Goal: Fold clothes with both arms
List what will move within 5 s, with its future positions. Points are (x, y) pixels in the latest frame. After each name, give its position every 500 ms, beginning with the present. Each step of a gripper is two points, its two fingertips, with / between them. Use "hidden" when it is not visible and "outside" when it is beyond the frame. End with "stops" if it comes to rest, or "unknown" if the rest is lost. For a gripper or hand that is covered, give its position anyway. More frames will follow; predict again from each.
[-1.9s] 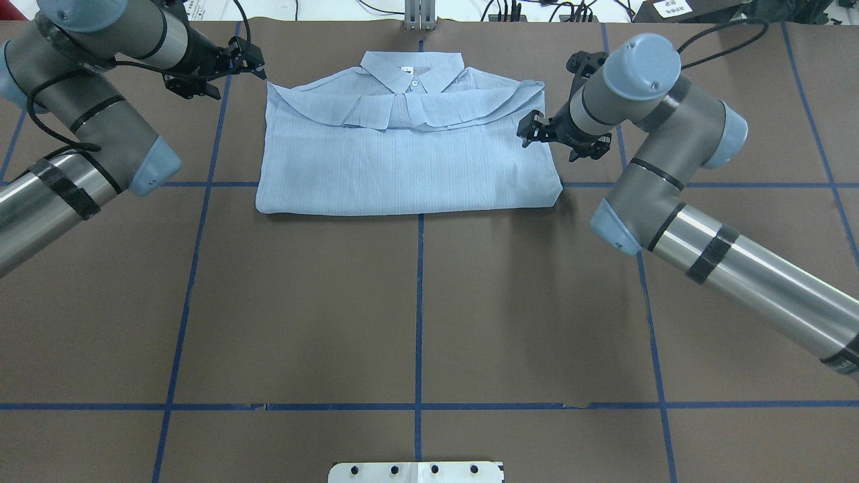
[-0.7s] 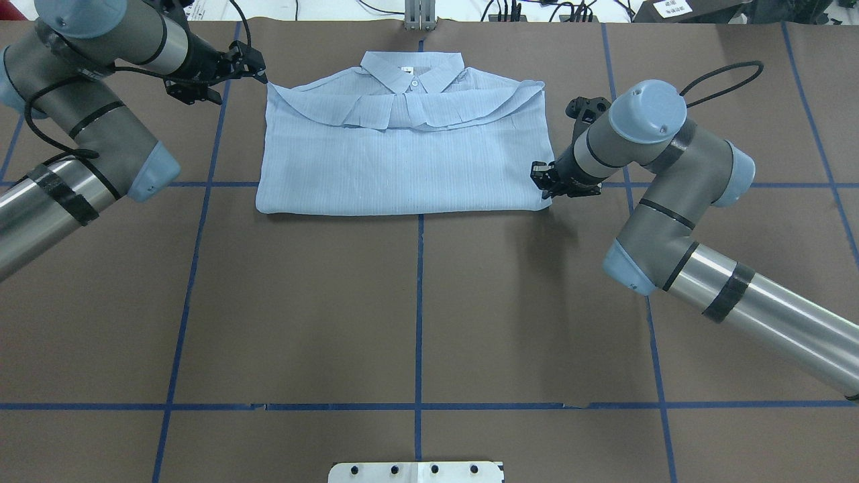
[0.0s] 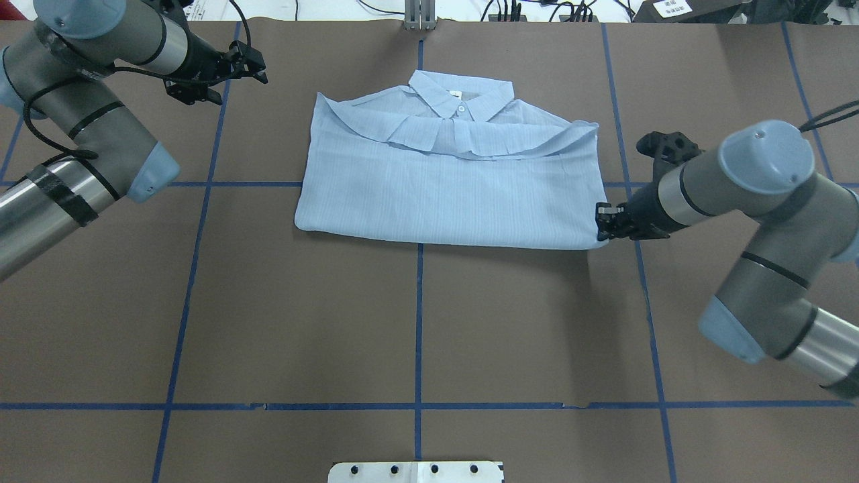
light blue collared shirt: (451, 170) (514, 251) (554, 342) stops
robot's left gripper: (223, 100)/(265, 81) (229, 112)/(269, 91) (225, 123)/(266, 102) (253, 148)/(294, 129) (326, 239)/(369, 215) (369, 309)/(411, 285) (371, 314)/(411, 292) (378, 307)/(414, 288) (382, 305)/(414, 287) (385, 303)/(412, 289) (396, 282)/(396, 281)
robot's right gripper: (598, 235)/(599, 235) (635, 372)/(636, 372) outside (581, 478)/(623, 466) (588, 341)/(638, 342) (604, 297)/(653, 302) (604, 293)/(654, 299) stops

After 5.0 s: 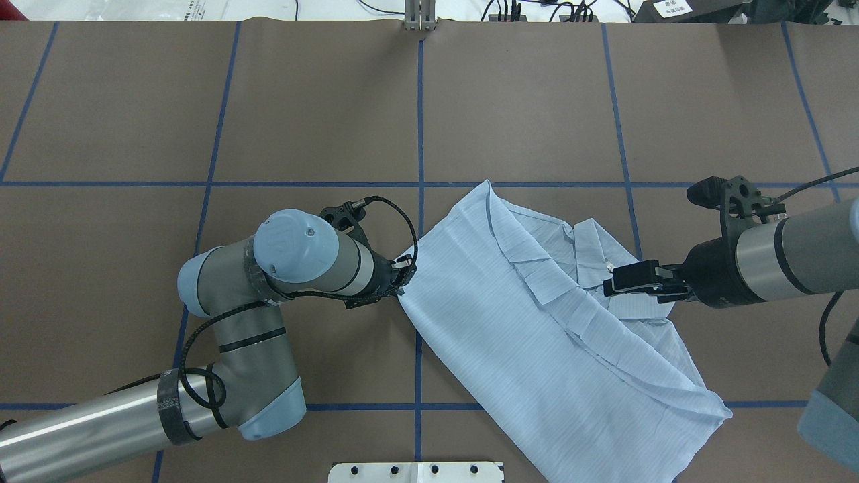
light blue collared shirt: (554, 342) (504, 313) (466, 281) (445, 247) (437, 235) stops
robot's left gripper: (397, 284)/(397, 284) (362, 222)/(362, 222) (362, 145)/(362, 145) (364, 101)/(364, 101) (344, 98)/(361, 90) (304, 127)/(345, 111) (259, 159)/(305, 145) (245, 176)/(292, 162) stops
robot's right gripper: (606, 288)/(655, 295) (608, 284)/(657, 291) (611, 277)/(660, 285) (610, 273)/(659, 281) (594, 260)/(642, 268) (547, 275)/(598, 278) (475, 316)/(530, 309) (453, 339)/(502, 323) (464, 340)/(512, 322) (477, 338)/(525, 320) (540, 312)/(588, 293)

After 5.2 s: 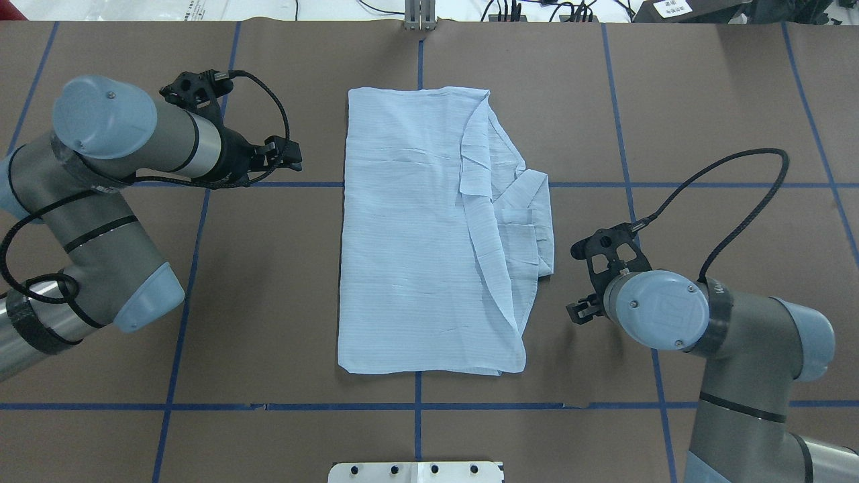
robot's left gripper: (251, 180)/(298, 166) (253, 181)/(300, 167) (255, 182)/(302, 169) (258, 186)/(305, 173) (261, 186)/(308, 172) (265, 187)/(312, 173) (270, 186)/(316, 172) (279, 188)/(326, 173) (300, 226)/(348, 210) (330, 331)/(379, 313) (334, 377)/(381, 359)
robot's right gripper: (582, 303)/(632, 283) (534, 255)/(584, 236) (478, 237)/(526, 218) (472, 254)/(518, 235) (477, 262)/(521, 242) (483, 262)/(527, 242) (528, 242)/(572, 220) (571, 222)/(617, 198) (555, 226)/(605, 208) (544, 243)/(598, 236) (534, 255)/(588, 250)

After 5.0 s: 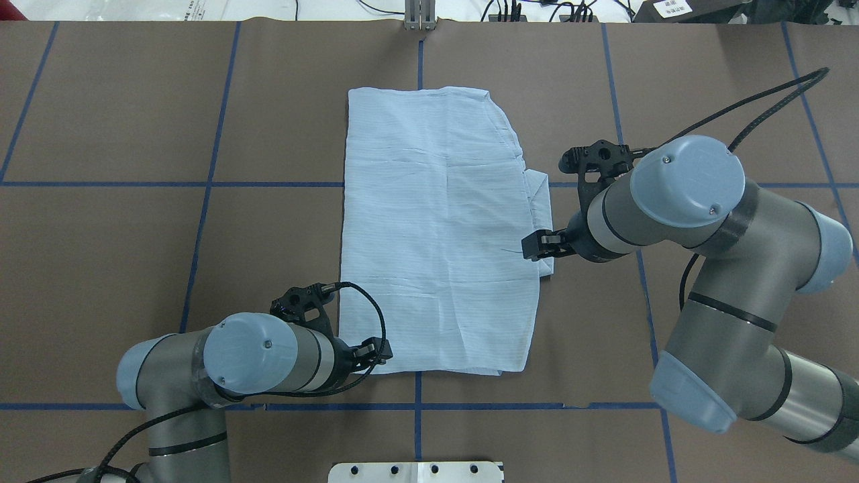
robot's left gripper: (334, 376)/(382, 358) (339, 375)/(379, 360) (341, 365)/(371, 353) (345, 361)/(369, 352) (354, 357)/(365, 353) (359, 346)/(359, 346) stops
robot's right gripper: (534, 255)/(589, 250) (532, 255)/(587, 250) (533, 255)/(588, 251) (533, 256)/(588, 251) (534, 256)/(588, 251) (519, 273)/(574, 272) (478, 324)/(531, 339) (472, 335)/(518, 364) (467, 344)/(513, 374) (469, 346)/(514, 376) (473, 352)/(517, 381)

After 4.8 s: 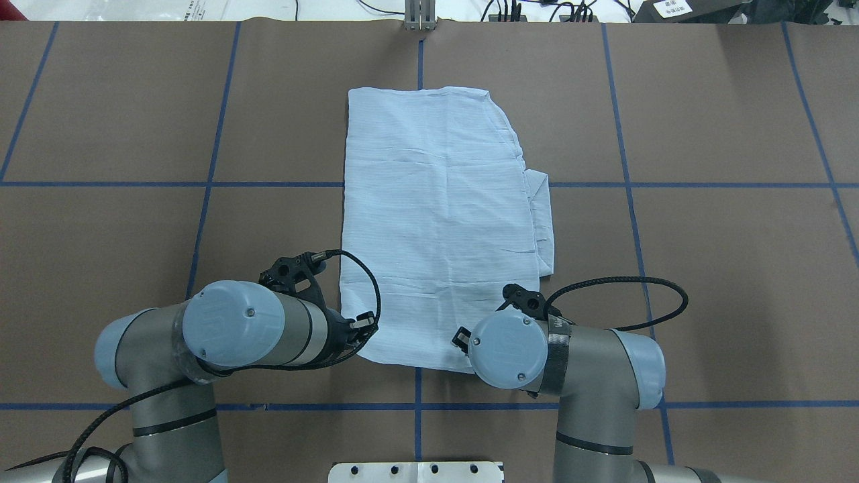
robot's right gripper: (472, 351)/(517, 380) (473, 353)/(517, 382) (478, 358)/(509, 378) (478, 357)/(505, 374) (488, 360)/(489, 360) (486, 358)/(489, 360) (471, 347)/(503, 369) (467, 344)/(510, 372) (469, 347)/(511, 375) (469, 351)/(511, 378) (473, 355)/(505, 376)

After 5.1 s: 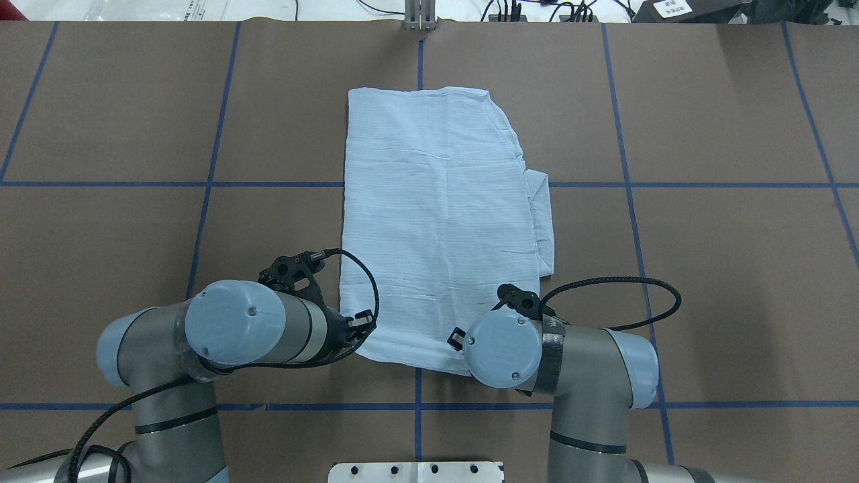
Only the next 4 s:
light blue collared shirt: (438, 233) (439, 236) (439, 238) (438, 259) (437, 280) (435, 311) (434, 322) (436, 306) (437, 290)
robot's left gripper: (357, 339)/(357, 339) (357, 339)/(357, 339) (357, 338)/(358, 338) (363, 340)/(363, 340) (361, 376)/(362, 376) (359, 445)/(360, 444) (346, 424)/(346, 424) (353, 335)/(353, 334) (350, 285)/(350, 284)
robot's right gripper: (473, 355)/(505, 376) (484, 362)/(487, 364) (482, 359)/(483, 360) (478, 354)/(479, 354) (478, 376)/(480, 377) (469, 439)/(471, 440) (479, 405)/(480, 406) (489, 353)/(490, 354) (484, 307)/(486, 308)

